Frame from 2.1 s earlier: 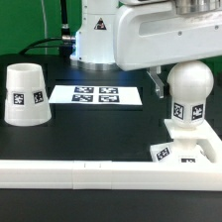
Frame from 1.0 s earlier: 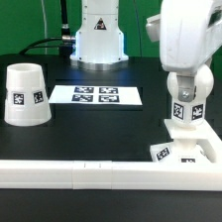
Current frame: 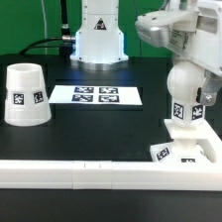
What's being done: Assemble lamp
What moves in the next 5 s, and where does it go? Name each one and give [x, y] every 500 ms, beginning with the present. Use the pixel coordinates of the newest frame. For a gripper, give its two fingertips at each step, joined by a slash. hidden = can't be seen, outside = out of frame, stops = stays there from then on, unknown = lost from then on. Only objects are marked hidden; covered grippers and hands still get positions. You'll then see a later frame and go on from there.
gripper: [204, 100]/[180, 85] [200, 99]/[179, 87] [192, 99]/[183, 86] [182, 98]/[196, 87] [176, 96]/[203, 89] [170, 95]/[207, 91] [167, 92]/[211, 94] [173, 90]/[211, 98] [178, 89]/[205, 100] [179, 88]/[212, 100] [175, 89]/outside

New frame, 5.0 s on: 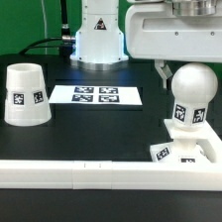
gripper: [175, 89]/outside [173, 95]/outside [174, 98]/[219, 89] [180, 100]/[208, 88] [194, 102]/[195, 89] [206, 103]/[186, 89] [210, 104]/[179, 90] [205, 103]/[181, 91] [189, 103]/[186, 92] [179, 101]/[197, 92] [173, 99]/[203, 94]

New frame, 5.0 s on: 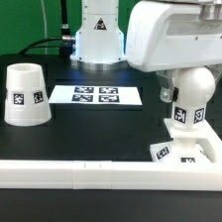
gripper: [173, 99]/[203, 94] [168, 97]/[208, 96] [169, 94]/[211, 99] [173, 92]/[210, 101] [171, 91]/[215, 102] [167, 93]/[219, 96] [171, 97]/[218, 92] [176, 101]/[211, 91] [192, 102]/[201, 89] [201, 102]/[192, 88] [208, 103]/[183, 88]

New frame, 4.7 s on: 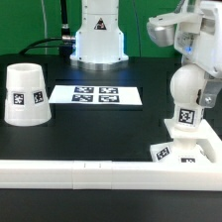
white lamp bulb: [191, 97] [191, 97] [190, 97] [189, 97] [188, 97] [187, 96] [184, 95] [182, 94] [179, 92] [176, 91] [176, 91]
white lamp base: [186, 147] [185, 147] [185, 147] [184, 147] [183, 146] [181, 146] [177, 145] [173, 145] [170, 145] stops
gripper: [205, 102]/[189, 88] [209, 103]/[180, 88] [201, 103]/[172, 89] [193, 103]/[171, 89] [181, 102]/[181, 88] [174, 100]/[191, 89] [168, 96]/[199, 89] [164, 92]/[203, 90] [159, 90]/[207, 90] [124, 57]/[170, 55] [103, 61]/[148, 59]

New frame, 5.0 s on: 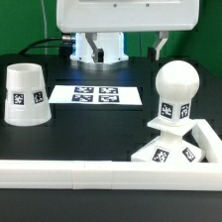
white lamp shade: [27, 95] [27, 95] [27, 95] [27, 95] [27, 95] [27, 95] [27, 95] [27, 94] [35, 92] [72, 76] [103, 48]
gripper: [103, 61]/[148, 59] [90, 59]/[133, 55] [46, 57]/[88, 54] [47, 58]/[89, 54] [27, 60]/[65, 55] [21, 70]/[59, 65] [28, 76]/[59, 71] [42, 74]/[45, 73] [43, 74]/[45, 73] [88, 56]/[90, 56] [132, 15]/[135, 15]

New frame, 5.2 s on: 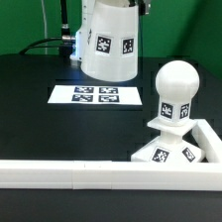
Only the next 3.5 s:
white lamp shade: [112, 41] [121, 33] [163, 10] [188, 43] [185, 66] [179, 82] [177, 92] [176, 99]
gripper: [134, 15]/[138, 14] [142, 7]/[145, 6] outside [213, 6]/[217, 5] [211, 35]/[214, 35] [203, 53]/[207, 53] [188, 56]/[219, 52] [176, 37]/outside

